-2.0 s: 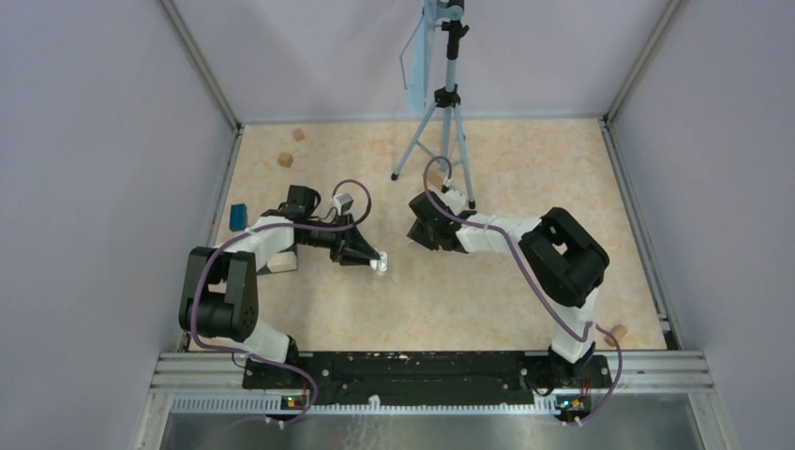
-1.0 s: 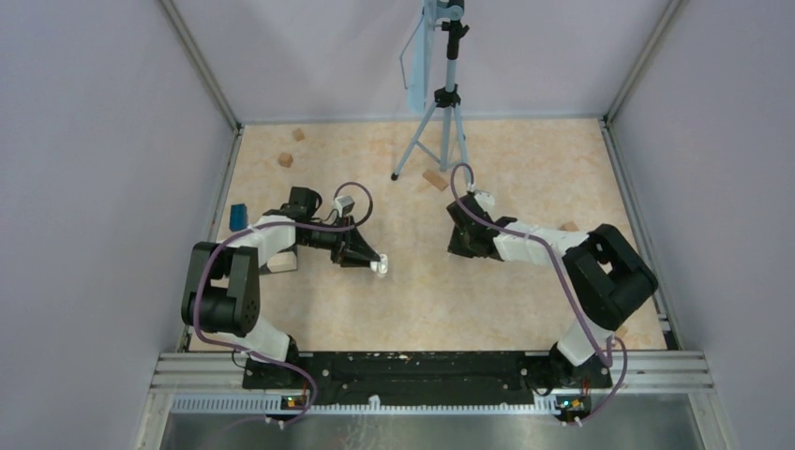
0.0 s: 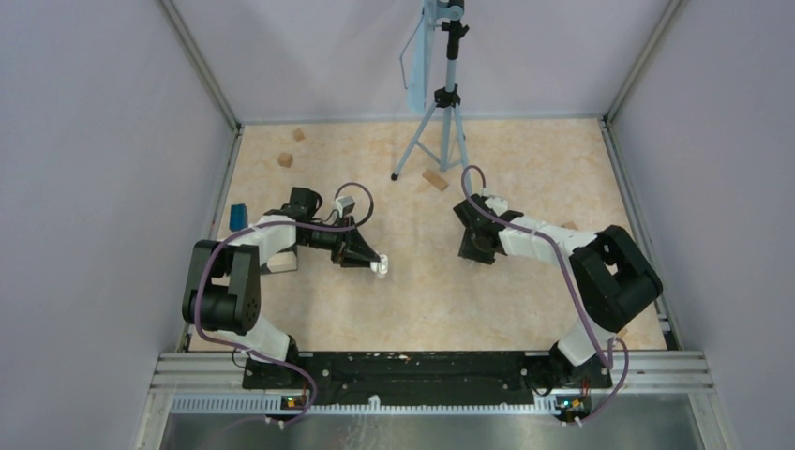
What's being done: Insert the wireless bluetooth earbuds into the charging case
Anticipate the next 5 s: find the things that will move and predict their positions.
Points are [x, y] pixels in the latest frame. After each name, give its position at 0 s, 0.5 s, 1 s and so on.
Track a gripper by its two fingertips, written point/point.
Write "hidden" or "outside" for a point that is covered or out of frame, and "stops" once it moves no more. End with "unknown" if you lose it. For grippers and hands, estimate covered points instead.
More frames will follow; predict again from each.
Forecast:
white earbud charging case: [380, 264] [380, 264] [380, 265] [387, 258] [373, 242] [345, 237] [342, 244] stops
white wireless earbud: [473, 262] [473, 262] [473, 262] hidden [401, 209] [386, 193] hidden hidden hidden hidden hidden
robot's left gripper: [377, 263]/[379, 259] [377, 263]/[379, 259] [377, 264]/[379, 259] [385, 257]/[387, 253] [384, 235]/[385, 230] [337, 235]/[340, 230] [336, 245]/[339, 239] stops
robot's right gripper: [466, 255]/[477, 258] [472, 257]/[480, 259] [476, 258]/[481, 259] [440, 214]/[442, 213] [415, 219]/[418, 218] [408, 236]/[420, 233] [385, 205]/[401, 202] [385, 202]/[400, 200] [382, 195]/[395, 194] [383, 194]/[391, 194] [382, 191]/[387, 190]

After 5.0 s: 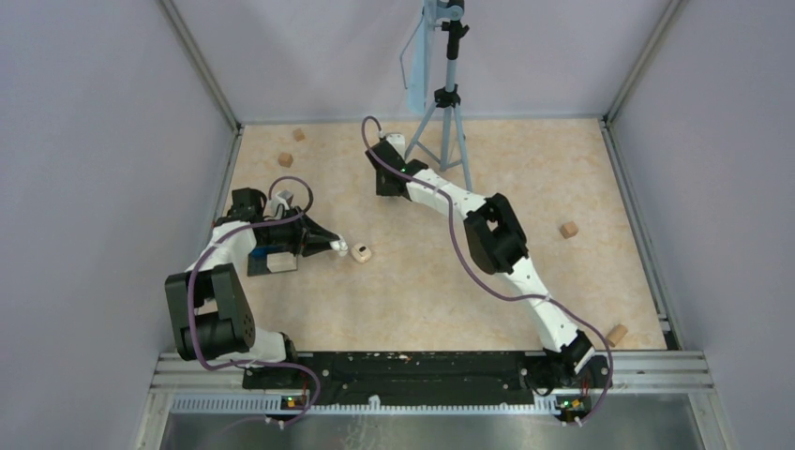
white earbud charging case: [339, 247] [339, 247] [340, 251] [339, 251] [339, 251] [339, 251] [340, 252] [340, 252] [342, 253] [349, 256] [378, 259]
robot's left gripper: [336, 243]/[338, 238] [336, 244]/[338, 238] [336, 248]/[339, 242] [336, 247]/[338, 241] [336, 248]/[339, 242] [336, 247]/[338, 242] [337, 250]/[339, 244] [337, 249]/[339, 244] [337, 250]/[339, 245] [337, 250]/[339, 245] [391, 269]/[394, 265]
robot's right gripper: [383, 190]/[387, 190] [396, 203]/[400, 202] [443, 248]/[448, 249] [455, 263]/[465, 263] [453, 264]/[461, 261] [451, 263]/[460, 260] [450, 266]/[458, 262] [450, 265]/[458, 262] [455, 267]/[463, 263] [456, 267]/[461, 265] [440, 235]/[444, 233]

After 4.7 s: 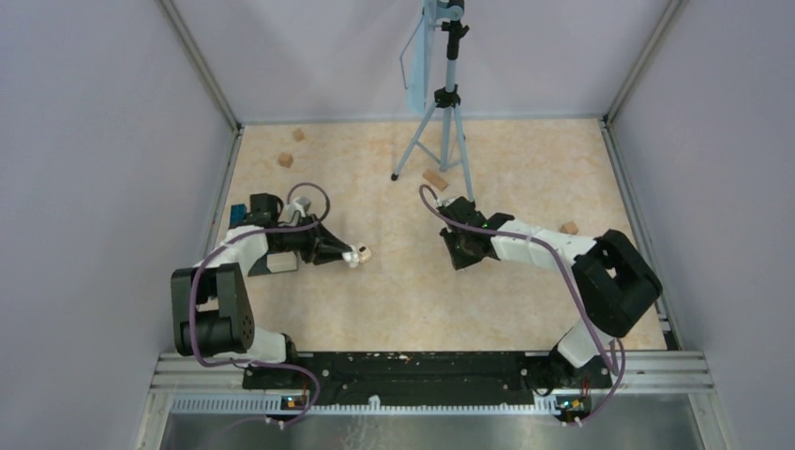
white earbud charging case: [352, 257] [395, 260] [408, 257] [410, 251] [409, 250] [409, 250] [409, 249] [411, 247] [410, 246] [400, 261] [394, 270]
robot's left gripper: [349, 254]/[351, 249] [401, 263]/[403, 258] [407, 249]/[409, 244] [409, 246]/[410, 241] [408, 245]/[410, 240] [408, 245]/[410, 240] [408, 244]/[410, 239] [410, 240]/[410, 234] [409, 242]/[410, 236] [397, 251]/[400, 247] [392, 266]/[396, 262]
robot's right gripper: [456, 263]/[460, 261] [437, 226]/[441, 225] [420, 226]/[424, 225] [415, 231]/[418, 229] [411, 230]/[414, 228] [410, 230]/[413, 228] [409, 228]/[413, 226] [412, 228]/[415, 227] [419, 224]/[422, 223] [478, 261]/[482, 263] [480, 278]/[487, 284]

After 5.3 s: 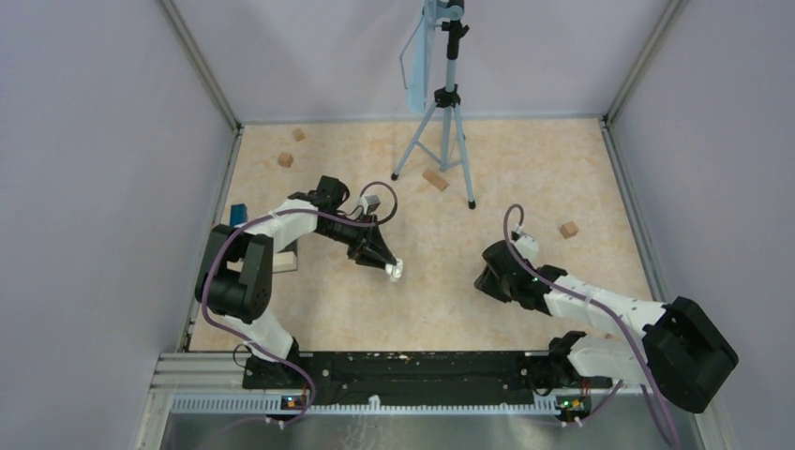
white earbud charging case: [394, 270] [395, 271] [395, 272] [395, 272] [395, 272] [401, 268] [411, 260] [422, 255] stops
white wireless earbud: hidden [478, 285] [478, 285] [478, 285] [478, 285] hidden hidden [440, 233] [430, 241] stops
robot's left gripper: [392, 267]/[396, 263] [392, 267]/[396, 263] [392, 268]/[396, 265] [392, 268]/[396, 265] [393, 268]/[396, 264] [395, 267]/[398, 264] [411, 255]/[412, 254] [419, 253]/[420, 250] stops
robot's right gripper: [477, 282]/[486, 286] [476, 273]/[487, 274] [476, 278]/[487, 280] [478, 278]/[485, 278] [479, 279]/[484, 279] [468, 241]/[473, 242] [458, 214]/[461, 213] [441, 228]/[444, 226] [431, 236]/[434, 234] stops

